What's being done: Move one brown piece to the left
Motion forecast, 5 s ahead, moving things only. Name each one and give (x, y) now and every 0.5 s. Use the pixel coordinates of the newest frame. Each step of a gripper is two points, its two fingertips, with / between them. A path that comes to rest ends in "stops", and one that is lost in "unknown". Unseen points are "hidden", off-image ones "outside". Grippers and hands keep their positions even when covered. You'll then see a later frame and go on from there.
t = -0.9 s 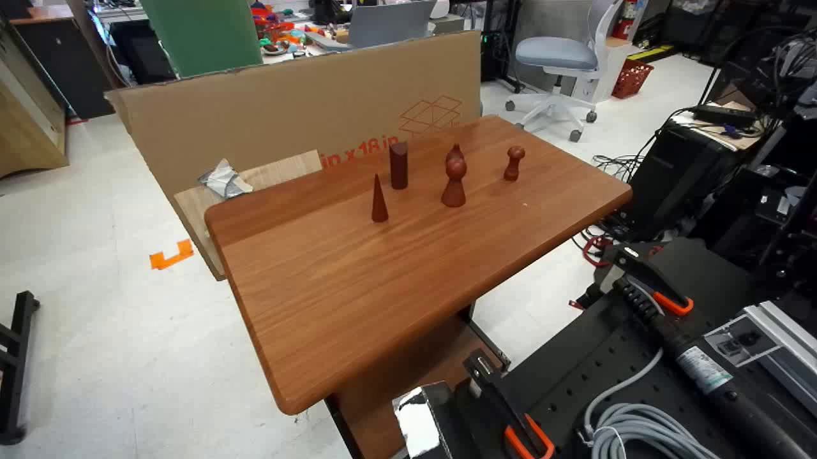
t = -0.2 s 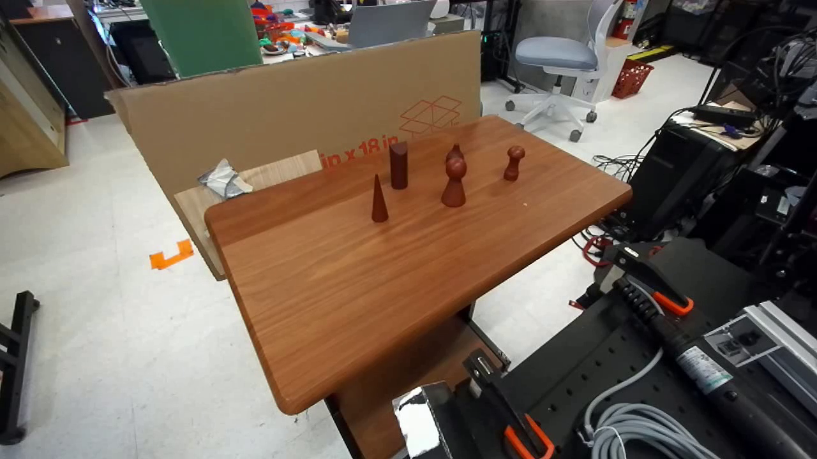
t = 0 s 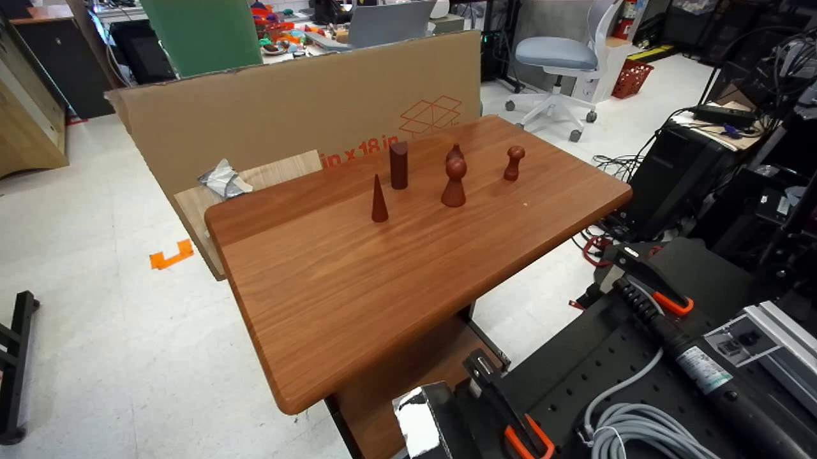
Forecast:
gripper: outside outside/(750, 5) (658, 24)/(581, 38) (576, 39)/(506, 50) (529, 73)/(470, 90) (505, 111)/(453, 134) (497, 135)/(448, 159) (492, 146)/(444, 171) (481, 160)/(455, 175) (478, 154)/(461, 164) (481, 163)/(462, 177)

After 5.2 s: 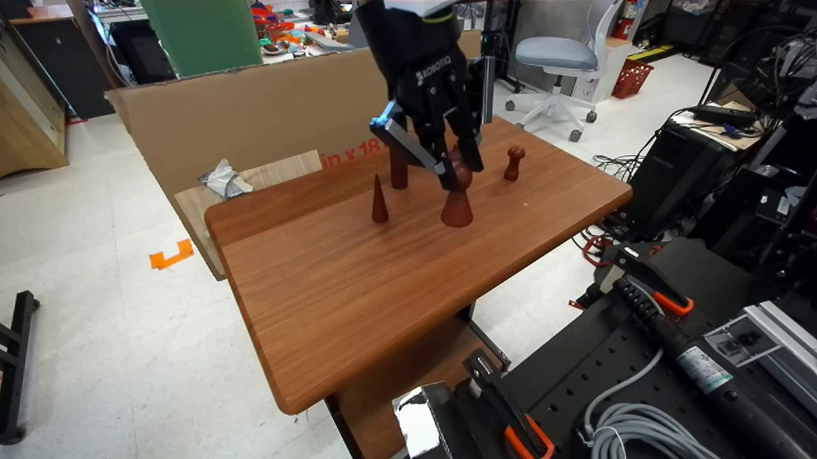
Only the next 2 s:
large brown wooden pawn: (457, 198) (429, 216) (419, 233) (420, 244) (420, 245)
gripper: (474, 170)/(455, 187) (445, 182)/(424, 201) (435, 206)/(415, 223) (436, 220)/(417, 236) (442, 202)/(403, 235)

